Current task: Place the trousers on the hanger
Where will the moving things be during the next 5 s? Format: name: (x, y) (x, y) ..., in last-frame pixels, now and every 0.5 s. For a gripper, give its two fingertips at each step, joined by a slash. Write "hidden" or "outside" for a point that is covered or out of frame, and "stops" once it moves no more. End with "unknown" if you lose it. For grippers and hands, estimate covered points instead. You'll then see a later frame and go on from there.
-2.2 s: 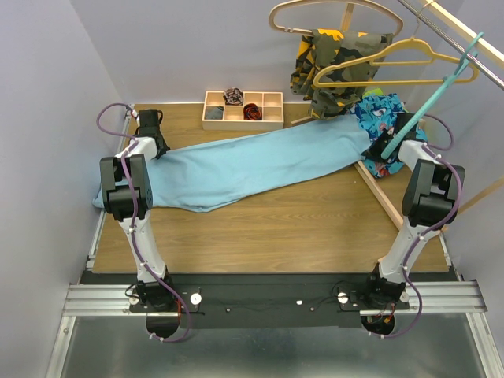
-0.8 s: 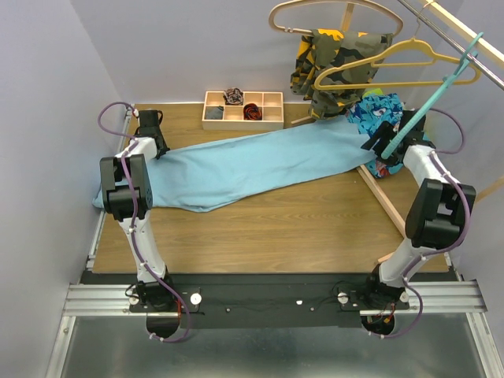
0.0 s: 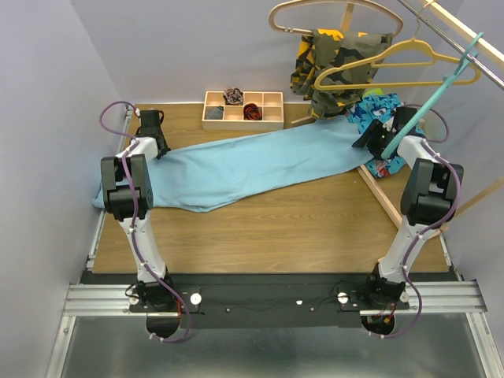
light blue trousers: (245, 165) (245, 165) (245, 169) (246, 181) (249, 189) stops
robot's left gripper: (159, 153)/(159, 153) (159, 153)/(159, 153) (161, 154)/(161, 154) (171, 158)/(171, 158) (176, 164)/(176, 164) (176, 161)/(176, 161) (176, 161)/(176, 161) (177, 162)/(177, 162) (177, 161)/(177, 161) (171, 159)/(171, 159) (167, 159)/(167, 159)
robot's right gripper: (353, 146)/(364, 154) (356, 151)/(356, 151) (362, 148)/(362, 148) (374, 179)/(374, 179) (375, 181)/(392, 194) (376, 161)/(390, 170) (379, 165)/(385, 169) (382, 165)/(382, 165) (390, 153)/(390, 153) (388, 143)/(388, 143) (386, 141)/(386, 141)

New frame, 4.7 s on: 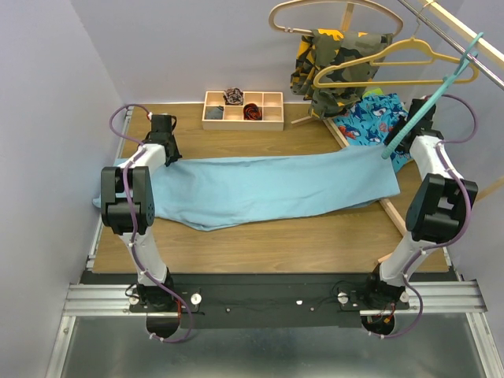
robot's left gripper: (171, 159)/(171, 159) (165, 158)/(165, 158) (165, 157)/(165, 157) (162, 154)/(162, 154) (159, 152)/(165, 150) (161, 151)/(178, 146) (164, 157)/(181, 152) (158, 175)/(176, 167) (128, 204)/(143, 189) (123, 217)/(132, 202) (123, 212)/(130, 200)
robot's right gripper: (387, 144)/(387, 144) (385, 141)/(385, 141) (385, 135)/(385, 135) (384, 130)/(384, 130) (375, 129)/(387, 138) (370, 148)/(388, 160) (371, 171)/(388, 184) (378, 184)/(381, 186) stops

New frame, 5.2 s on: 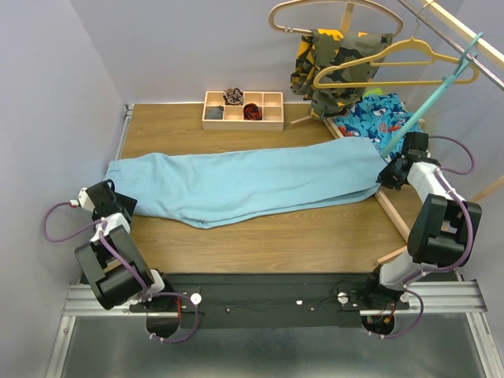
light blue trousers: (246, 183) (252, 184) (266, 186) (267, 186) (267, 186) (268, 186) (265, 185) (261, 184) (259, 184) (249, 182) (246, 183)
robot's left gripper: (125, 214)/(131, 202) (130, 208)/(130, 208) (147, 203)/(149, 200) (128, 209)/(137, 194) (126, 203)/(134, 190) (130, 193)/(130, 192) (123, 176)/(123, 176) (122, 154)/(122, 154) (123, 150)/(123, 150) (115, 134)/(115, 134) (154, 126)/(154, 126)
robot's right gripper: (380, 183)/(381, 183) (384, 183)/(384, 183) (405, 188)/(406, 188) (407, 189)/(408, 189) (407, 188)/(407, 188) (406, 186)/(409, 190) (393, 172)/(409, 188) (347, 181)/(364, 192) (332, 190)/(349, 199) (314, 189)/(330, 198) (290, 185)/(306, 193)

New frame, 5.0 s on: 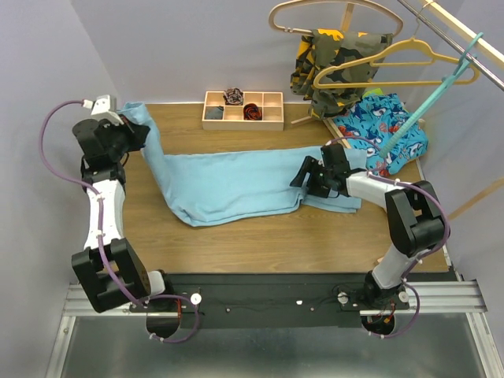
light blue trousers: (246, 183) (257, 183) (266, 183) (272, 185) (276, 185) (277, 185) (279, 185) (287, 182) (294, 179) (292, 181) (283, 185)
robot's left gripper: (146, 126)/(146, 126) (196, 137)/(196, 137) (249, 166)/(249, 166) (268, 185)/(268, 185) (274, 190)/(274, 190) (279, 193)/(279, 193) (238, 157)/(259, 165) (208, 172)/(228, 173) (210, 187)/(227, 185) (228, 189)/(228, 189) (203, 178)/(203, 178)
robot's right gripper: (291, 186)/(307, 193) (296, 186)/(315, 196) (287, 165)/(301, 181) (279, 161)/(286, 181) (273, 177)/(283, 197) (270, 183)/(274, 188) (279, 179)/(279, 179) (303, 170)/(303, 170) (313, 165)/(313, 165) (315, 171)/(315, 171) (302, 185)/(302, 185)

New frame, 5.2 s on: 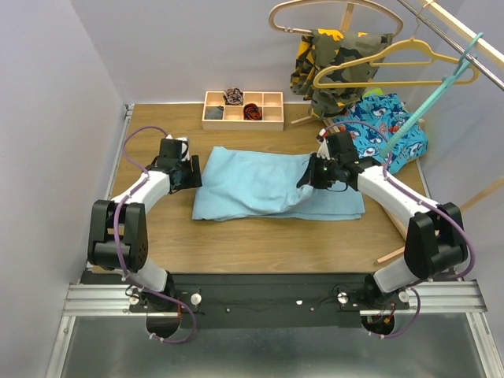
light blue trousers: (278, 186) (282, 181) (285, 180) (288, 180) (290, 181) (289, 184) stops
robot's left gripper: (184, 185)/(202, 183) (183, 181)/(204, 178) (190, 182)/(209, 180) (200, 189)/(216, 186) (206, 187)/(217, 185) (215, 188)/(224, 186) (222, 188)/(222, 188) (222, 185)/(222, 185) (220, 182)/(220, 182) (214, 187)/(224, 187) (215, 197)/(226, 195)
robot's right gripper: (300, 186)/(300, 186) (304, 166)/(304, 166) (318, 165)/(318, 165) (323, 165)/(324, 165) (331, 166)/(331, 166) (337, 177)/(337, 177) (343, 183)/(365, 183) (334, 191)/(351, 192) (325, 205)/(336, 207) (322, 203)/(338, 205) (318, 203)/(335, 205)

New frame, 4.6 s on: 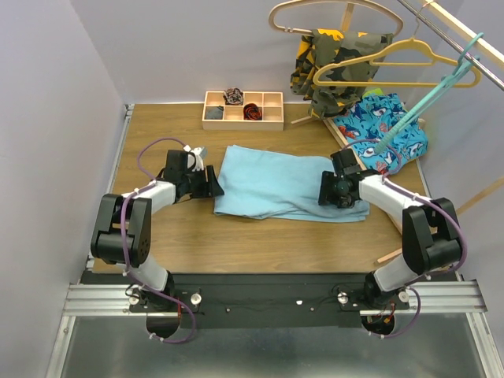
teal hanger: (432, 97) (432, 97) (421, 85) (421, 75) (427, 70) (426, 72) (422, 75) (412, 72) stops
yellow hanger: (399, 68) (399, 68) (386, 63) (391, 60) (375, 53) (363, 55) (381, 63) (384, 60) stops
robot's left gripper: (213, 193)/(224, 192) (219, 196)/(228, 194) (227, 197)/(227, 197) (227, 196)/(227, 196) (228, 195)/(228, 195) (230, 194)/(230, 194) (230, 195)/(230, 195) stops
robot's right gripper: (321, 202)/(338, 205) (316, 201)/(333, 203) (319, 183)/(336, 180) (327, 197)/(346, 196) (354, 170)/(376, 175) (356, 162)/(378, 167) (350, 190)/(372, 195) (367, 194)/(391, 200) (385, 112)/(411, 123) (384, 90)/(404, 100) (394, 87)/(398, 89)

